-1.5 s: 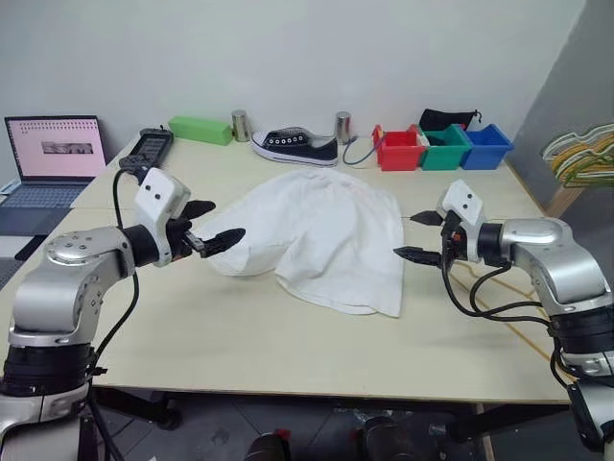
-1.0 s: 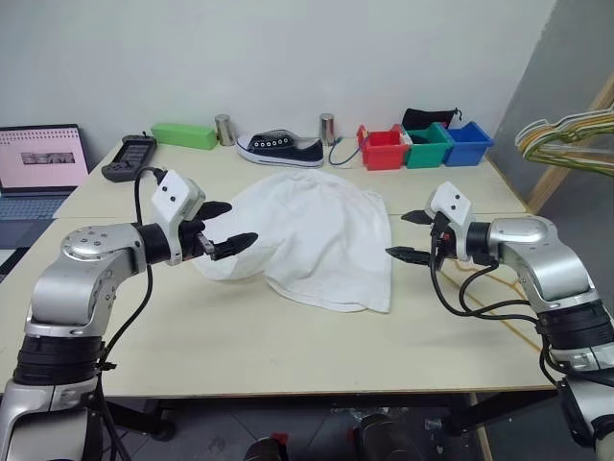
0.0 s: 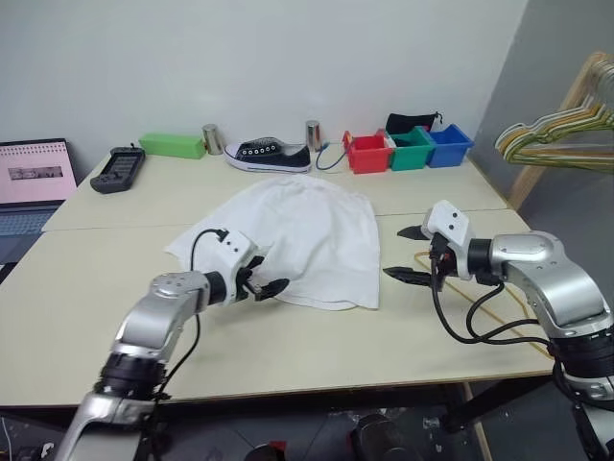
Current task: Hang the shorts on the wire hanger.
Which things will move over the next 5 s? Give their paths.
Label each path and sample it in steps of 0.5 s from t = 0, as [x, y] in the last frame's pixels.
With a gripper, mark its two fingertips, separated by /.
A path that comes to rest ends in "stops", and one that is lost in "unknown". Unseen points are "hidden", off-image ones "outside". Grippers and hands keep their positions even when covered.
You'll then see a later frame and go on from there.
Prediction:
white shorts: [290, 240] [276, 249] [262, 259] [248, 263] [237, 250] [250, 244] [265, 239] [272, 238] [278, 236] [286, 245] [288, 266]
yellow wire hanger: [485, 290] [477, 287] [469, 283] [464, 279] [464, 279] [478, 287] [495, 296] [505, 301] [514, 304] [520, 307] [520, 305]
left gripper: [265, 257]/[290, 280] [252, 272]/[269, 288] [239, 287]/[248, 296] [208, 280]/[211, 284] [214, 259]/[216, 266] [198, 243]/[215, 275] [228, 244]/[253, 280] [241, 254]/[268, 287] [249, 260]/[279, 291] [234, 276]/[260, 309] [221, 285]/[243, 322]
right gripper: [396, 233]/[383, 270] [392, 233]/[378, 270] [388, 232]/[374, 269] [383, 231]/[369, 269] [377, 227]/[367, 265] [346, 215]/[343, 254] [338, 218]/[338, 252] [341, 235]/[341, 253] [343, 248]/[343, 254] [351, 277]/[351, 283] [315, 330]/[316, 336]

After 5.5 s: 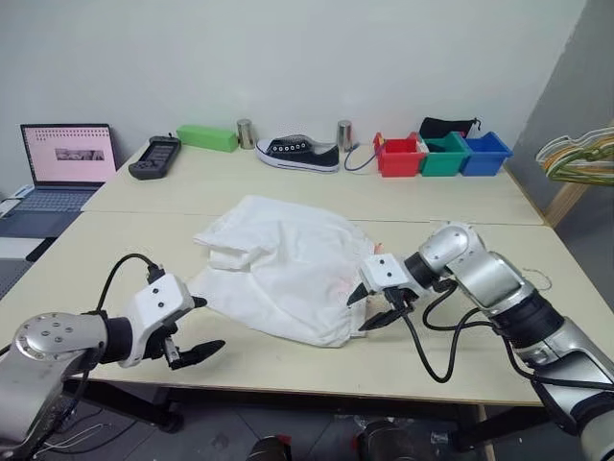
white shorts: [288, 272] [288, 271] [287, 272] [285, 271] [283, 269] [271, 186] [275, 111] [284, 236] [288, 270] [297, 282] [296, 293]
yellow wire hanger: [518, 303] [521, 304] [517, 303] [516, 303] [519, 304] [500, 295] [488, 289] [473, 281] [476, 287] stops
left gripper: [207, 302]/[225, 343] [179, 276]/[196, 314] [199, 276]/[209, 313] [209, 291]/[215, 314] [216, 318]/[217, 324] [195, 167]/[198, 172] [180, 66]/[184, 70] [216, 305]/[216, 310] [201, 333]/[200, 339] [191, 349]/[190, 354] [195, 357]/[189, 377]
right gripper: [347, 304]/[359, 330] [344, 298]/[356, 344] [342, 299]/[350, 339] [346, 305]/[350, 328] [354, 308]/[355, 316] [350, 150]/[351, 157] [363, 49]/[364, 55] [353, 241]/[353, 247] [360, 306]/[359, 313] [371, 338]/[370, 348] [366, 343]/[373, 366]

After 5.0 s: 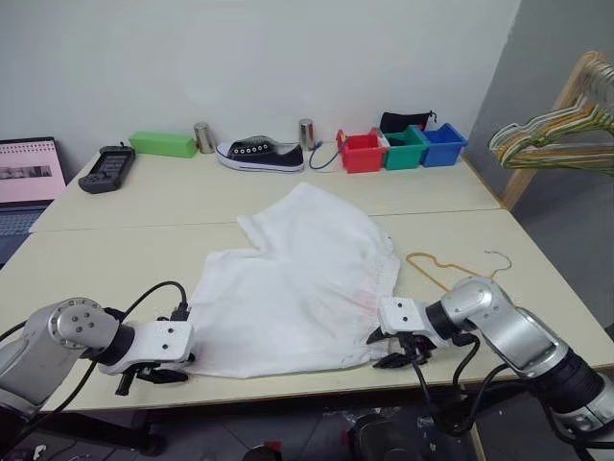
white shorts: [296, 293] [294, 293] [261, 303] [250, 307] [250, 307] [250, 307] [254, 305] [260, 303] [260, 303] [257, 303] [254, 304]
yellow wire hanger: [481, 289] [483, 289] [447, 275] [439, 268] [443, 261] [444, 251] [363, 203] [329, 185] [325, 179] [328, 184] [351, 195]
left gripper: [195, 357]/[189, 377] [290, 279]/[292, 322] [366, 261]/[378, 301] [379, 257]/[392, 296] [374, 257]/[387, 295] [361, 249]/[375, 284] [302, 195]/[314, 226] [285, 201]/[292, 229] [285, 222]/[287, 234] [283, 224]/[284, 230] [296, 207]/[296, 213]
right gripper: [366, 343]/[373, 366] [401, 274]/[394, 313] [487, 267]/[469, 302] [500, 280]/[482, 297] [488, 283]/[479, 293] [481, 279]/[478, 283] [421, 204]/[420, 209] [389, 175]/[389, 179] [386, 167]/[386, 172] [387, 174]/[388, 180] [399, 179]/[390, 220]

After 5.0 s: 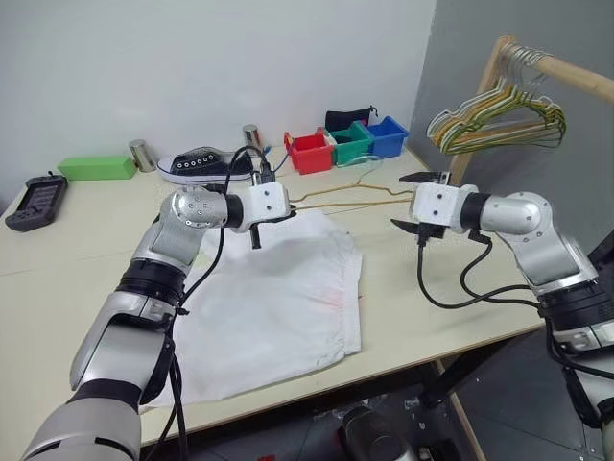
white shorts: [254, 304] [254, 304] [255, 304] [255, 304] [256, 303] [258, 302] [269, 296] [288, 290] [296, 287] stops
yellow wire hanger: [351, 195] [366, 201] [370, 208] [373, 211] [404, 235] [454, 272] [454, 317] [455, 324] [474, 336] [455, 324] [425, 316]
left gripper: [296, 207]/[296, 213] [318, 198]/[317, 205] [319, 199]/[318, 208] [322, 197]/[320, 211] [316, 214]/[323, 242] [302, 252]/[324, 290] [295, 283]/[317, 326] [296, 285]/[318, 329] [297, 284]/[318, 328] [297, 284]/[319, 328] [301, 279]/[321, 325]
right gripper: [399, 179]/[390, 220] [420, 185]/[409, 226] [421, 192]/[414, 219] [419, 206]/[418, 216] [437, 259]/[437, 264] [469, 339]/[467, 343] [474, 403]/[472, 408] [462, 404]/[460, 409] [485, 422]/[484, 426] [459, 412]/[457, 417] [424, 396]/[423, 401]

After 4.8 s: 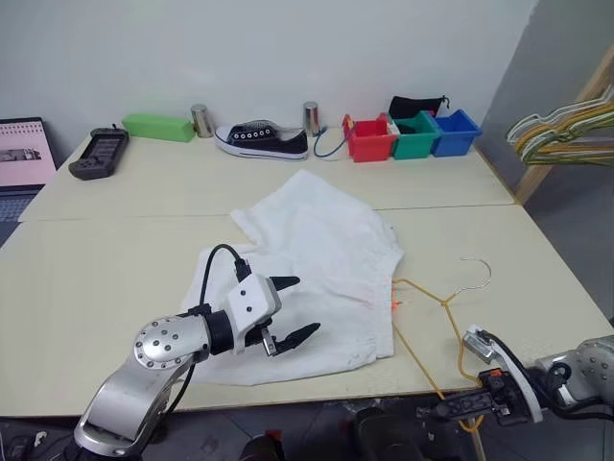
white shorts: [296, 287] [294, 285] [287, 279] [279, 281] [277, 283] [283, 282] [277, 276] [266, 279] [250, 286] [248, 287] [244, 289]
yellow wire hanger: [428, 324] [420, 303] [413, 289] [416, 277] [416, 276] [410, 260] [380, 208] [338, 204] [322, 202] [318, 202] [321, 207]
left gripper: [300, 279]/[320, 325] [301, 279]/[321, 325] [302, 280]/[321, 327] [299, 281]/[317, 327] [299, 280]/[317, 325] [300, 281]/[318, 326] [257, 188]/[284, 234] [284, 146]/[285, 202] [285, 174]/[277, 217] [274, 195]/[273, 204] [272, 198]/[271, 205]
right gripper: [432, 410]/[430, 415] [413, 376]/[412, 380] [404, 352]/[403, 355] [409, 338]/[408, 342] [412, 338]/[411, 342] [406, 321]/[405, 325] [398, 265]/[396, 269] [380, 238]/[379, 243] [373, 221]/[372, 227] [370, 219]/[369, 225] [381, 212]/[374, 231]

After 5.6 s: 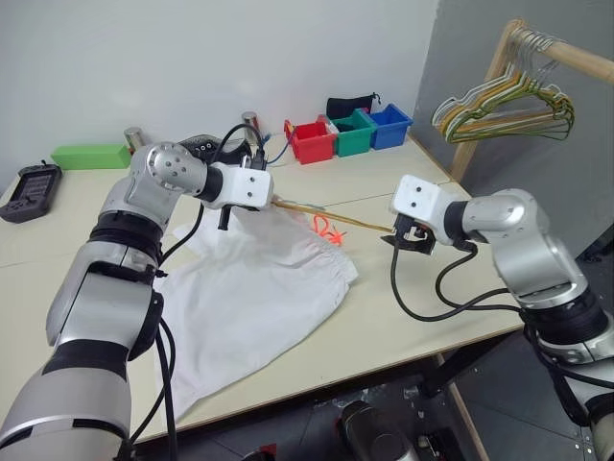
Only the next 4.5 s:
white shorts: [241, 291] [234, 294] [237, 293] [250, 295] [265, 298] [271, 298] [274, 298] [278, 300] [282, 295] [329, 280]
yellow wire hanger: [324, 214] [311, 206] [310, 202] [303, 211] [294, 222] [287, 224] [290, 224] [288, 230] [284, 229] [314, 226]
left gripper: [270, 201]/[269, 206] [259, 200]/[257, 206] [258, 198]/[256, 205] [255, 210]/[254, 216] [251, 225]/[252, 230] [247, 231]/[248, 237] [247, 229]/[248, 235] [246, 234]/[247, 240] [238, 231]/[238, 236] [278, 225]/[277, 231]
right gripper: [393, 205]/[380, 238] [361, 261]/[356, 273] [334, 274]/[332, 278] [344, 264]/[342, 267] [362, 251]/[360, 255] [371, 237]/[366, 245] [374, 237]/[369, 245] [378, 238]/[374, 245] [371, 226]/[367, 233] [354, 212]/[350, 219]

